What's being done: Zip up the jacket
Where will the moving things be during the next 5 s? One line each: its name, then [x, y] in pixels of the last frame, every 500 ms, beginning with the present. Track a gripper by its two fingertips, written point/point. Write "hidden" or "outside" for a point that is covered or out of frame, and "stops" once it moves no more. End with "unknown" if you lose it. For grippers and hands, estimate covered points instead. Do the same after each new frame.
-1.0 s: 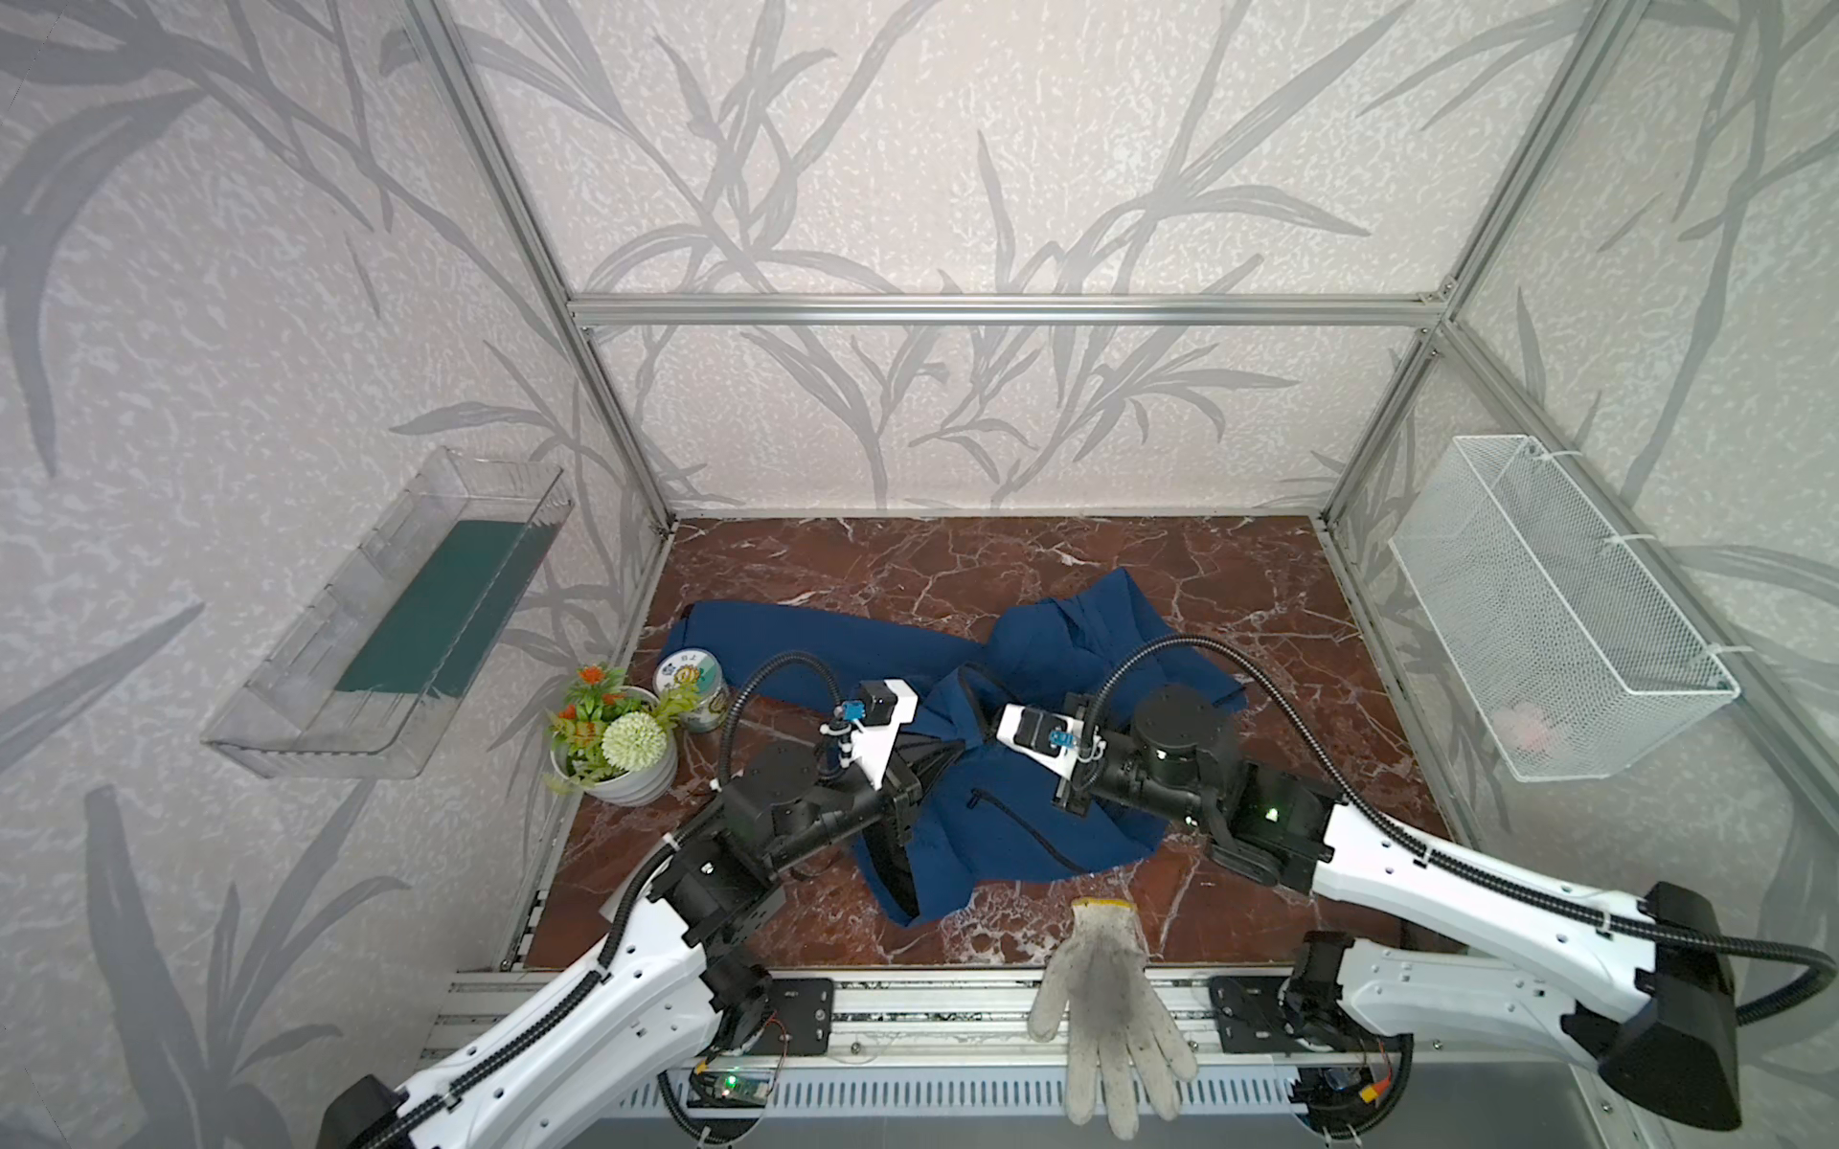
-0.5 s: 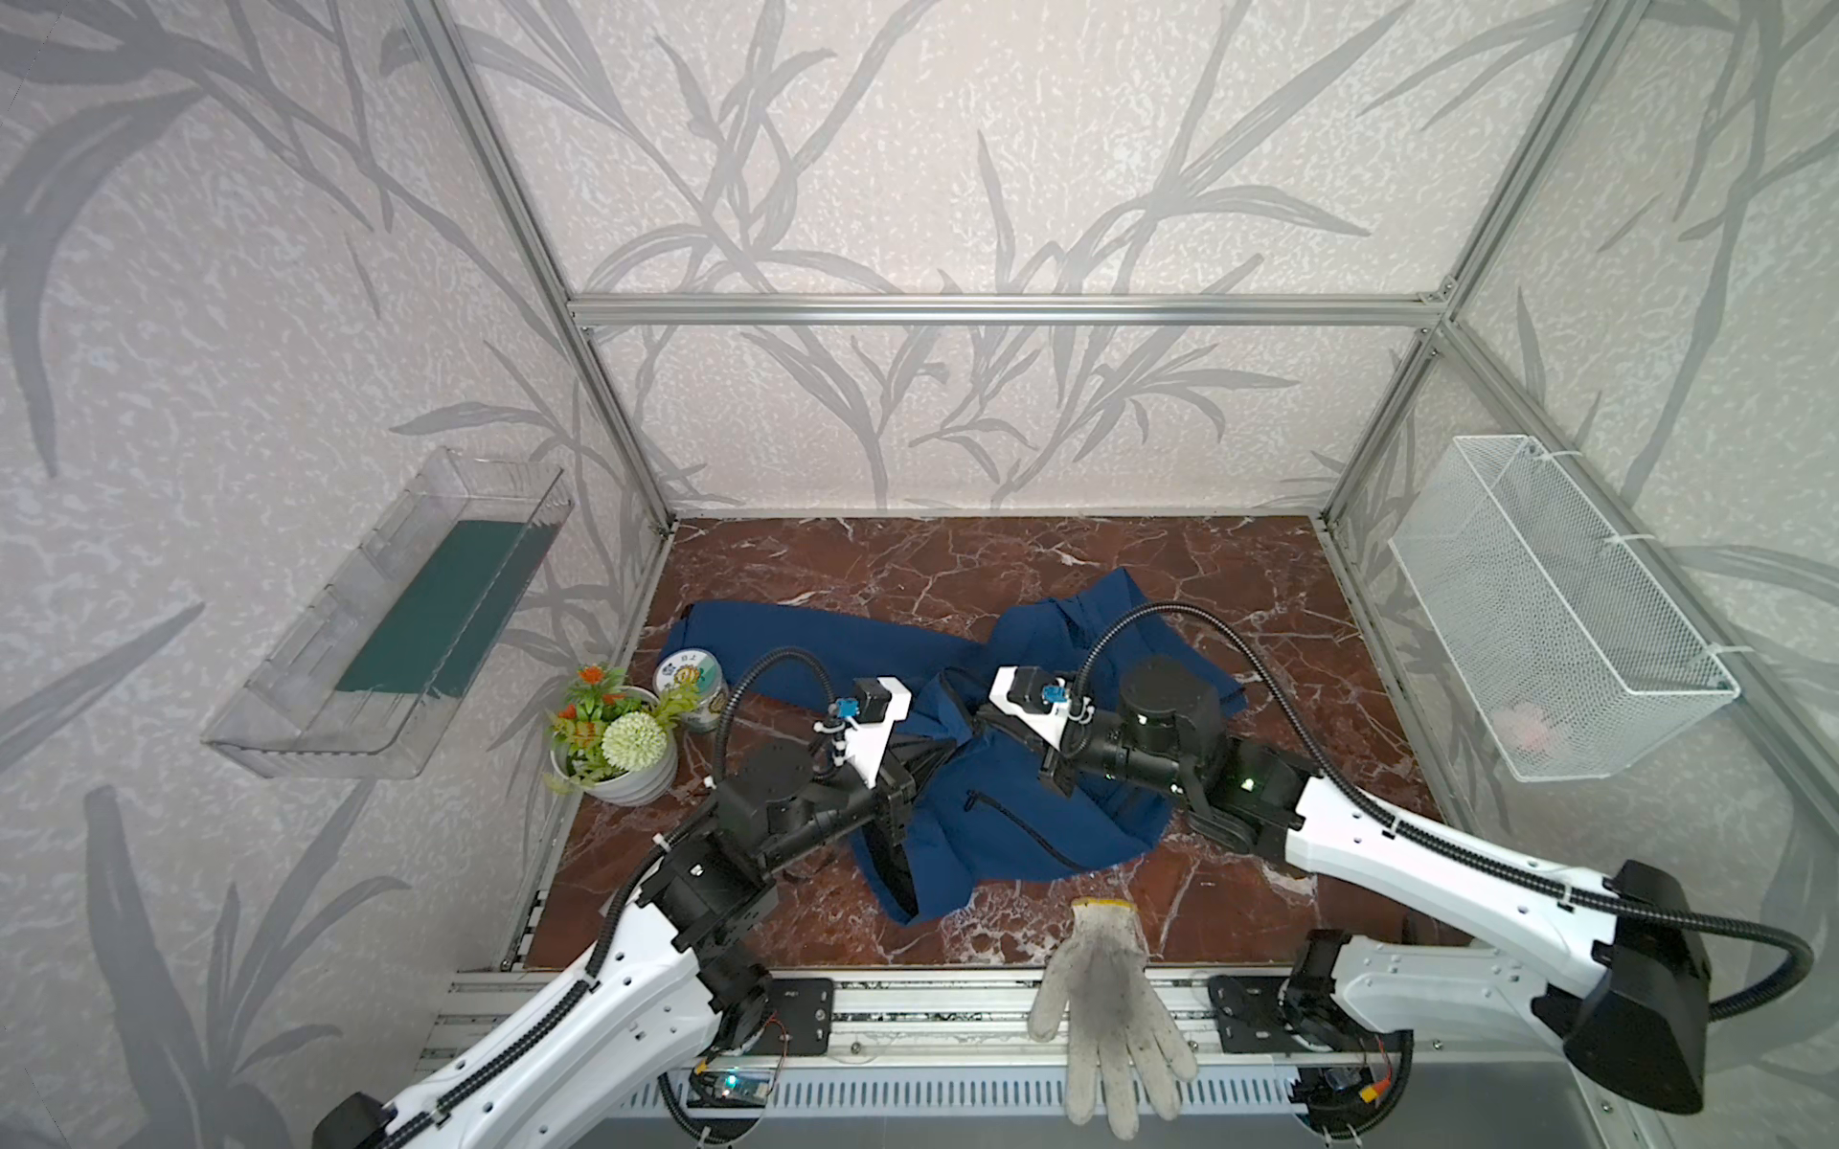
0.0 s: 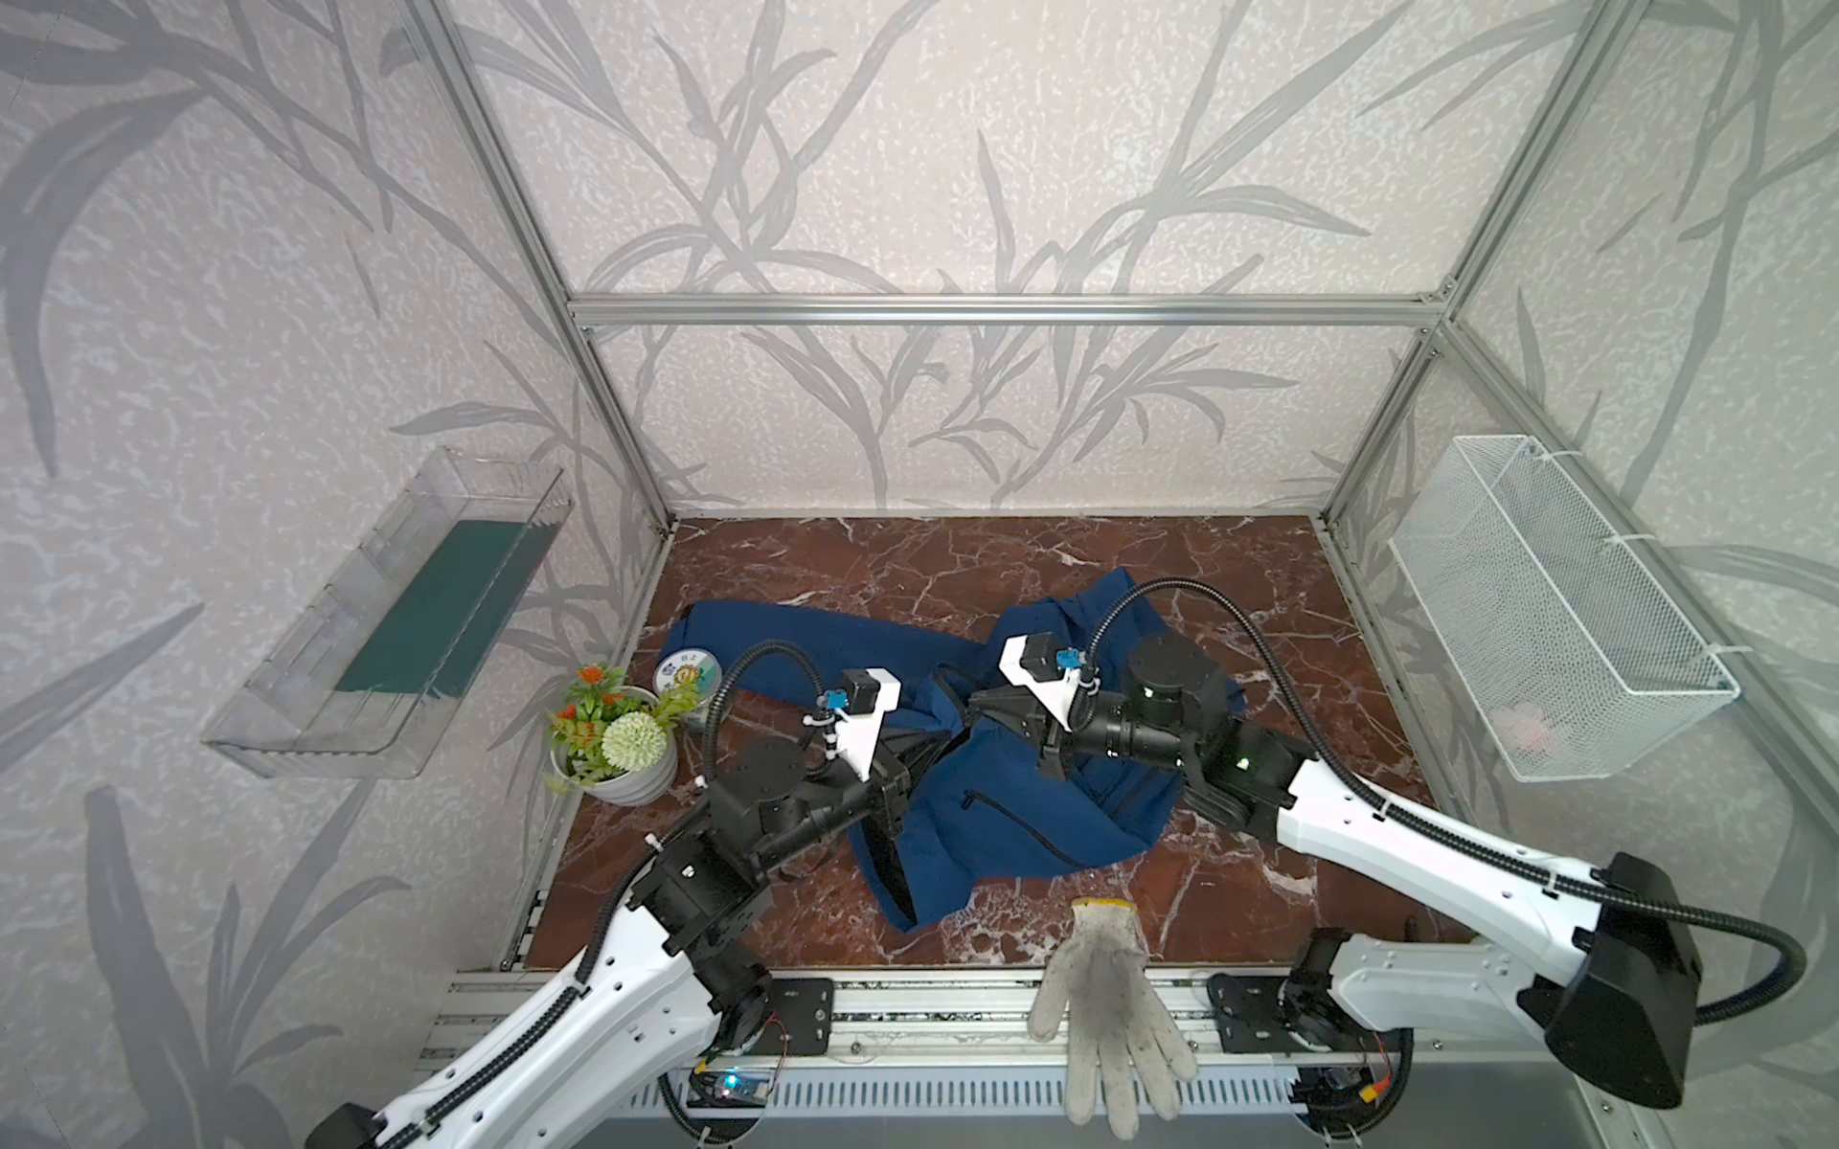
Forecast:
blue jacket: [977, 730] [977, 730] [977, 730] [977, 730] [977, 730] [977, 730] [976, 730] [967, 727] [966, 707] [988, 664] [1010, 620]
left gripper: [948, 732]/[951, 738] [953, 728]/[956, 738] [951, 727]/[955, 737] [946, 727]/[952, 736] [938, 717]/[945, 728] [932, 715]/[943, 734] [918, 727]/[926, 743] [901, 720]/[905, 735] [879, 680]/[882, 694] [844, 634]/[847, 647] [809, 588]/[811, 600]
right gripper: [968, 695]/[968, 704] [966, 695]/[966, 704] [962, 700]/[962, 708] [958, 705]/[958, 714] [957, 707]/[957, 715] [955, 707]/[954, 716] [945, 707]/[942, 716] [960, 668]/[957, 676] [1020, 591]/[1017, 600] [1105, 524]/[1103, 534] [1190, 457]/[1190, 468]

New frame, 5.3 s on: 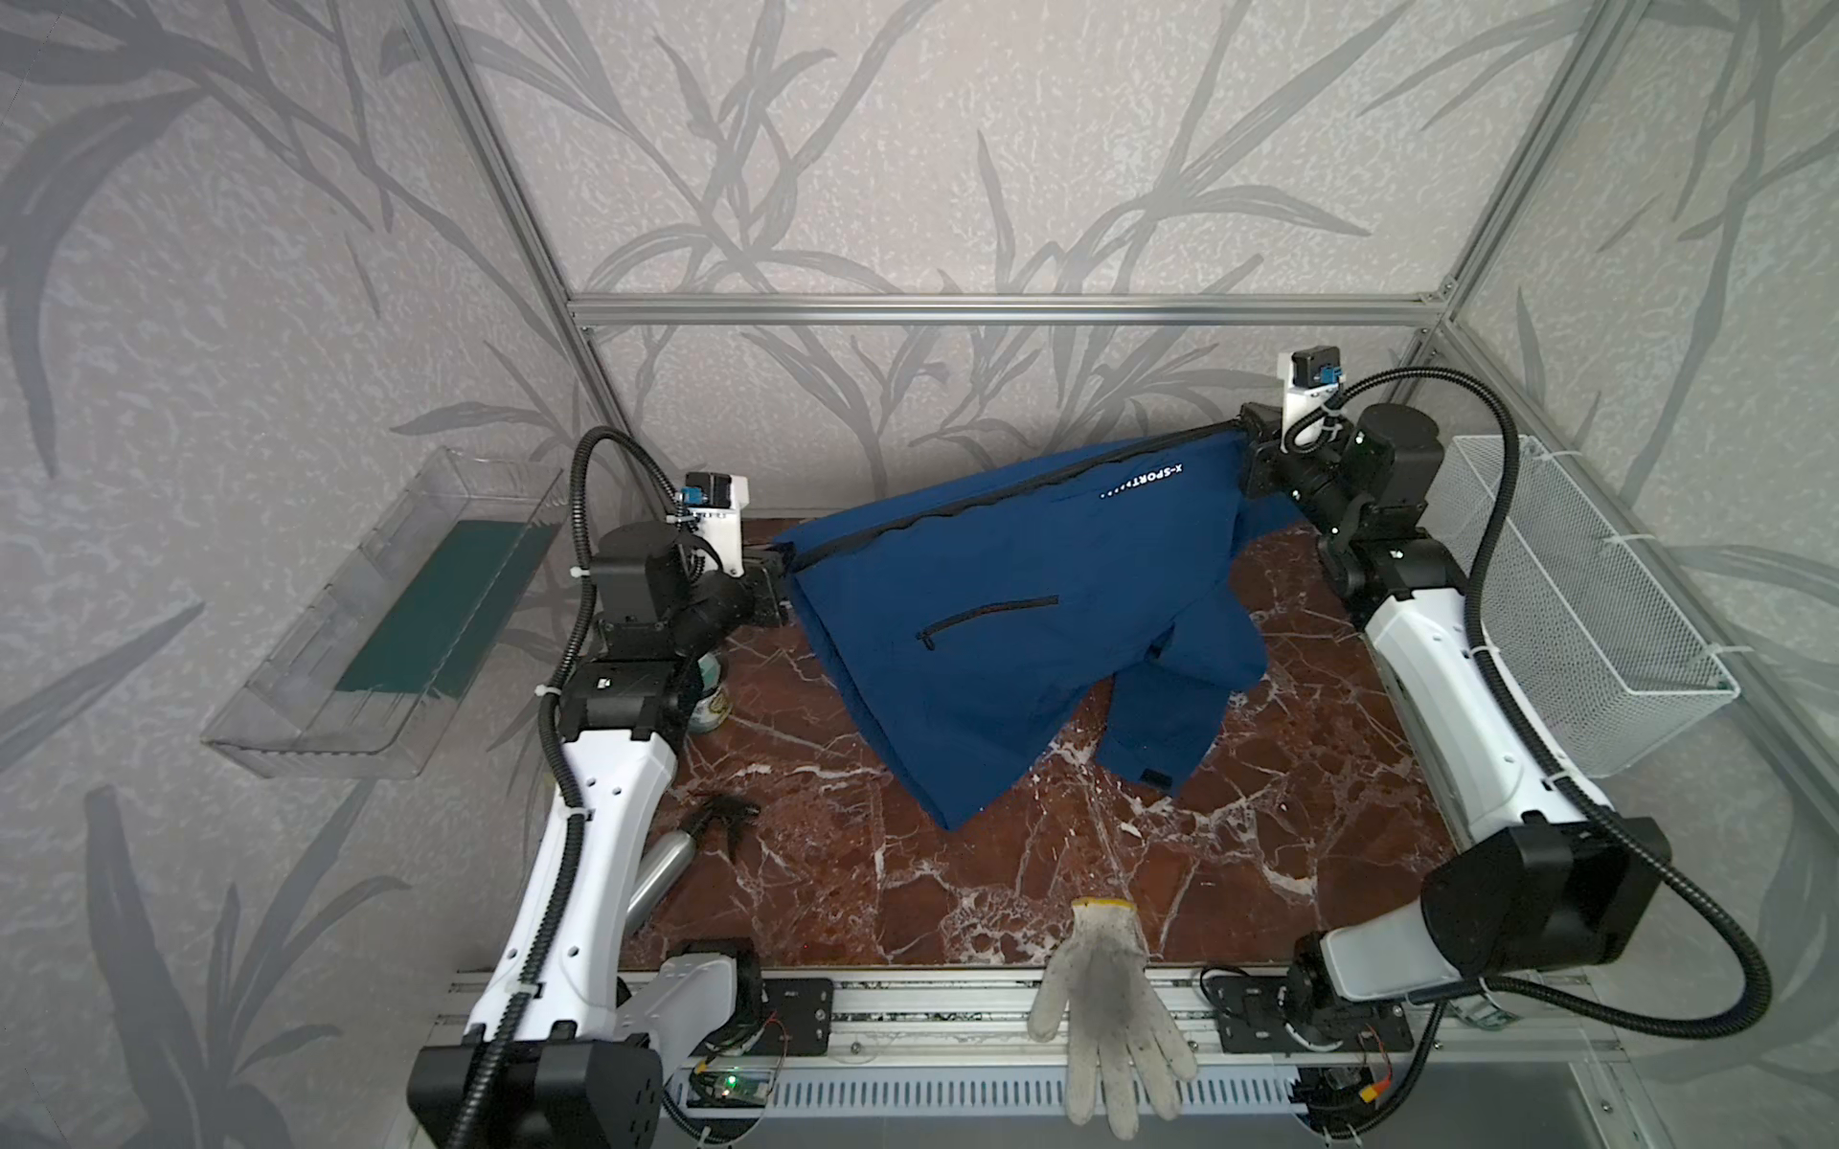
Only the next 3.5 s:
blue jacket: [1023, 595] [1028, 572] [1037, 610] [1041, 651] [1035, 672] stops
left gripper: [787, 560]/[790, 572] [775, 498]/[778, 509] [786, 558]/[787, 569] [805, 667]/[805, 680] [821, 693]/[821, 728] [820, 674]/[824, 721] [807, 653]/[817, 697] [802, 668]/[814, 708]
right gripper: [1241, 417]/[1241, 428] [1283, 412]/[1283, 423] [1291, 521]/[1291, 533] [1289, 667]/[1287, 678] [1301, 722]/[1296, 735] [1276, 714]/[1271, 737] [1223, 694]/[1220, 731] [1196, 680]/[1191, 725]

